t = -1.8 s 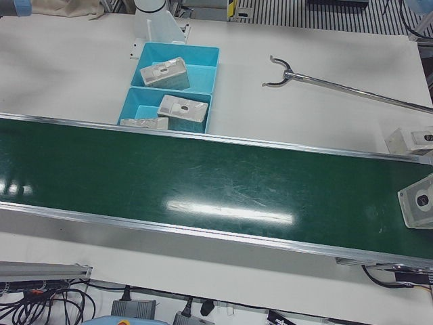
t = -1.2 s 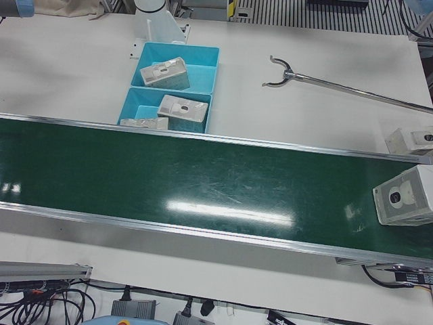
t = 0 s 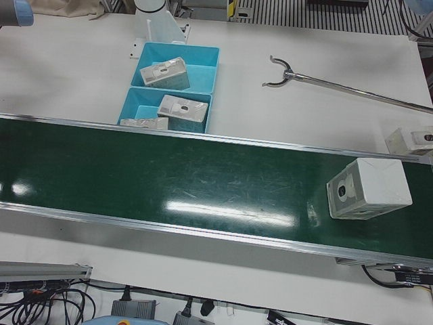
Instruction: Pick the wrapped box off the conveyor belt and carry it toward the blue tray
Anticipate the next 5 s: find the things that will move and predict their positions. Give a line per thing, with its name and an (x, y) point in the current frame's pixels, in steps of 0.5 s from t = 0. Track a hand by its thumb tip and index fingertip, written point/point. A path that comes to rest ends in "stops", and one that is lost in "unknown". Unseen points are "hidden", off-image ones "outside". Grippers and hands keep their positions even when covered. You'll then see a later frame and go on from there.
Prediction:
white wrapped box: (366, 189) (344, 187) (323, 184) (300, 182) (277, 179) (255, 176) (232, 173) (209, 171) (187, 168) (168, 166) (147, 164)

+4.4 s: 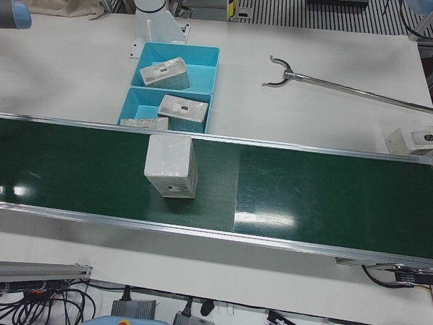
white wrapped box: (173, 167) (152, 164) (132, 162) (112, 159) (93, 157) (73, 155) (54, 152) (34, 150) (19, 148) (9, 147) (5, 149)

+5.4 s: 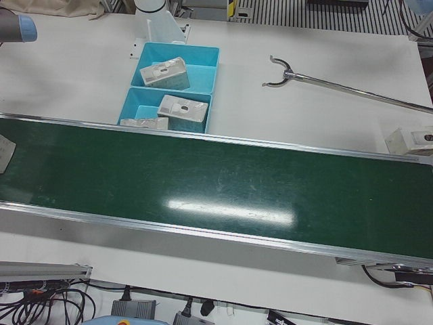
white wrapped box: (1, 150) (1, 136) (1, 122) (7, 106) (32, 85) (60, 76) (88, 76) (117, 76) (137, 78) (154, 82) (170, 86)
white wrapped box: hidden hidden hidden hidden hidden hidden hidden (430, 210) (422, 208) (409, 204) (397, 200)
five-fingered robot hand (left): outside outside outside outside (54, 44)/(28, 85) (71, 45)/(48, 84) (99, 45)/(80, 82) (127, 46)/(112, 79) (125, 48)/(105, 80) (106, 49)/(74, 81) (87, 51)/(44, 83)

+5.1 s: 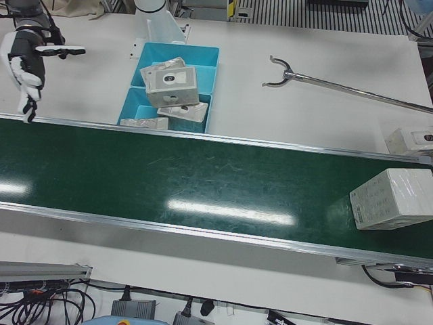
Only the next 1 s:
white wrapped box: (395, 200) (372, 197) (349, 194)
metal reacher grabber tool: (355, 91) (353, 90) (314, 93)

